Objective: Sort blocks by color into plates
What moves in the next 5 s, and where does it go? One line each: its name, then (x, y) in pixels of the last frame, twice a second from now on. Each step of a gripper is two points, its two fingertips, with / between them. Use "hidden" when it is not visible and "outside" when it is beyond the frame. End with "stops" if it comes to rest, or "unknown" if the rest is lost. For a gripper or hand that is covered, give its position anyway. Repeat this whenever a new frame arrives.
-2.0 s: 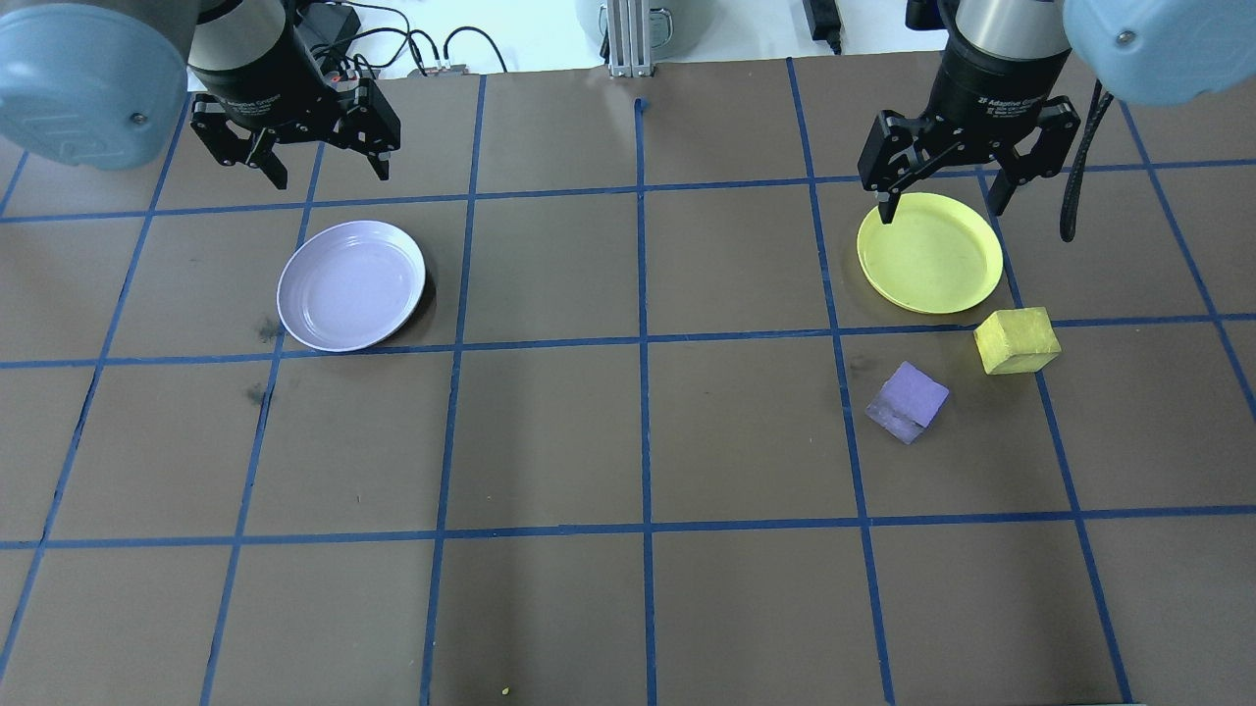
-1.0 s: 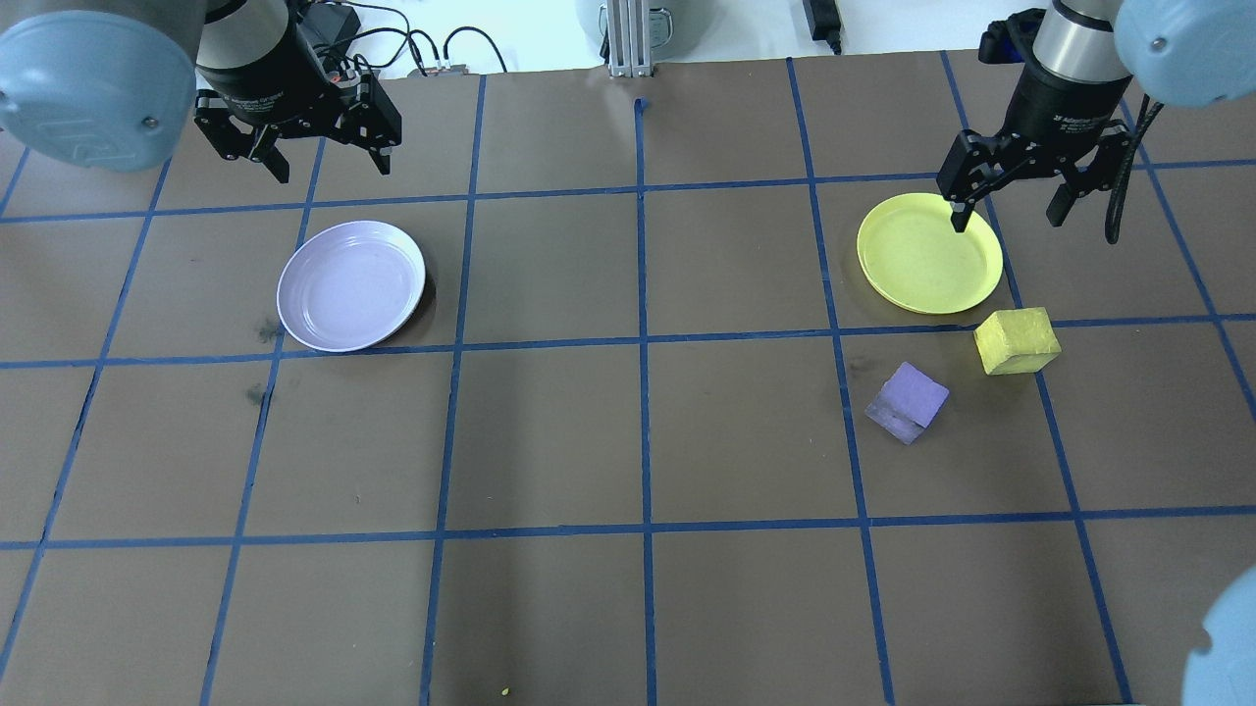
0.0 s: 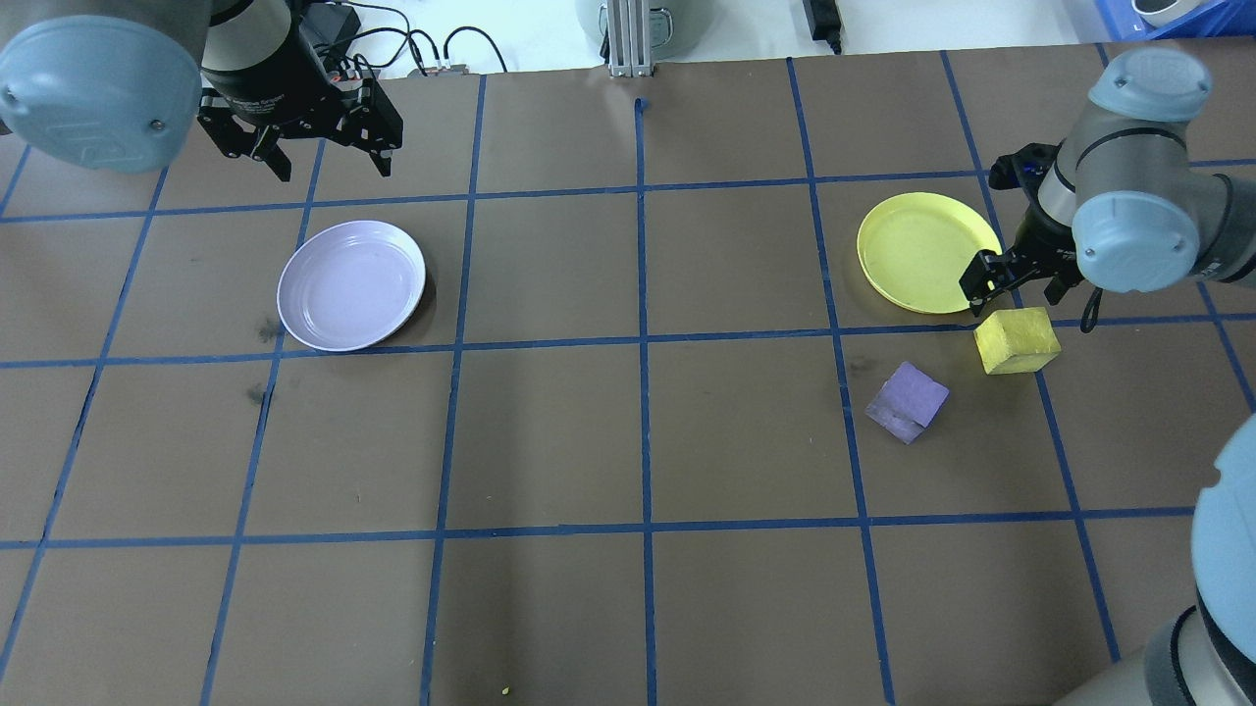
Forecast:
yellow block: (1017, 341) (1012, 343) (1012, 316) (988, 263) (932, 237) stops
robot's right gripper: (983, 313)/(1042, 304) (986, 349)/(1029, 341) (992, 326)/(1040, 319) (964, 253)/(1014, 247) (909, 228)/(977, 218) (912, 237)/(984, 229) (914, 303)/(993, 303) (912, 322)/(992, 349) (903, 354)/(980, 387) (884, 375)/(958, 406) (897, 404)/(927, 415)

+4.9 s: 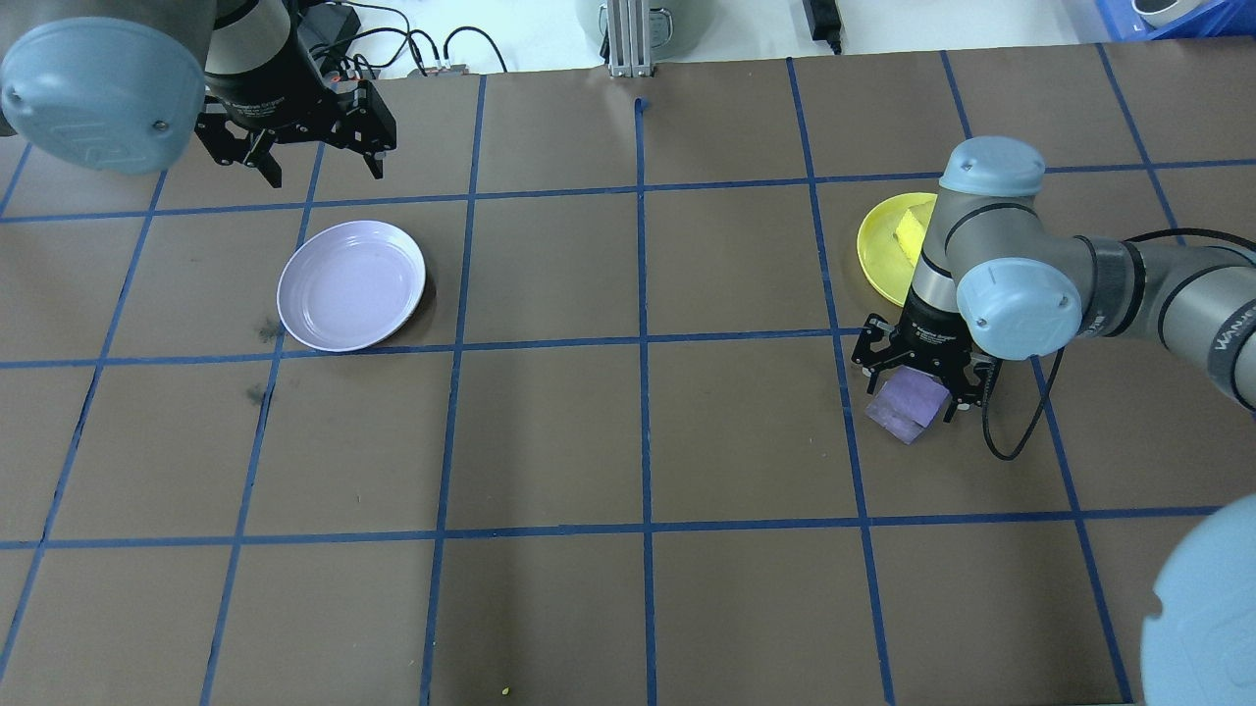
purple block: (907, 402) (915, 401) (826, 358) (668, 352) (580, 363) (567, 369) stops
robot's left gripper: (282, 179)/(376, 171) (284, 181)/(377, 173) (285, 182)/(379, 172) (287, 184)/(380, 174) (288, 182)/(381, 172) (286, 181)/(380, 170) (282, 180)/(377, 169) (320, 187)/(412, 175) (426, 221)/(513, 211) (483, 288)/(565, 279) (510, 336)/(586, 328)
robot's right gripper: (891, 402)/(928, 416) (907, 399)/(933, 408) (837, 349)/(863, 354) (653, 358)/(684, 358) (545, 363)/(596, 360) (527, 368)/(600, 363) (565, 346)/(640, 337) (733, 260)/(817, 250) (861, 222)/(959, 214) (883, 236)/(989, 229) (885, 230)/(992, 224)

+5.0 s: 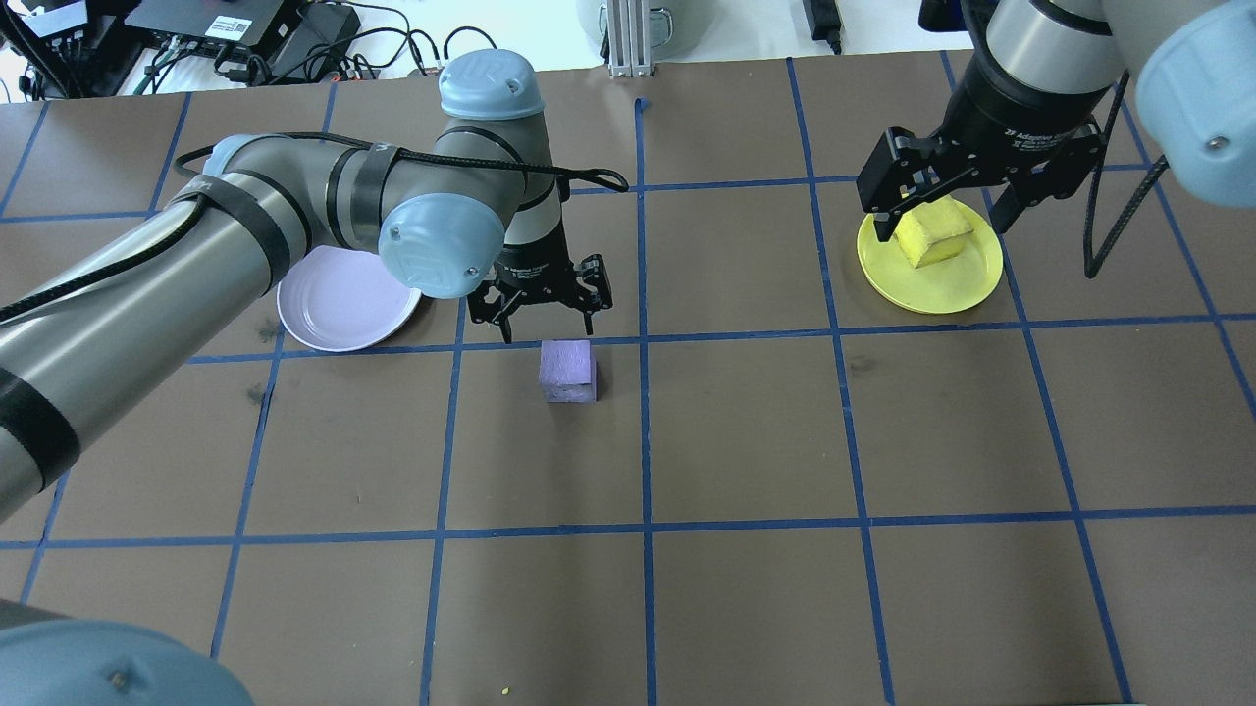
purple block: (567, 371) (567, 371) (570, 369) (582, 363) (563, 329) (467, 273) (367, 247) (332, 249) (324, 261) stops
robot's left gripper: (513, 339)/(588, 331) (525, 350)/(598, 347) (546, 362)/(586, 362) (583, 364)/(583, 364) (582, 335)/(582, 335) (479, 256)/(479, 256) (365, 237)/(365, 237) (300, 231)/(364, 236) (279, 238)/(346, 248) (290, 232)/(361, 234) (305, 213)/(392, 210)

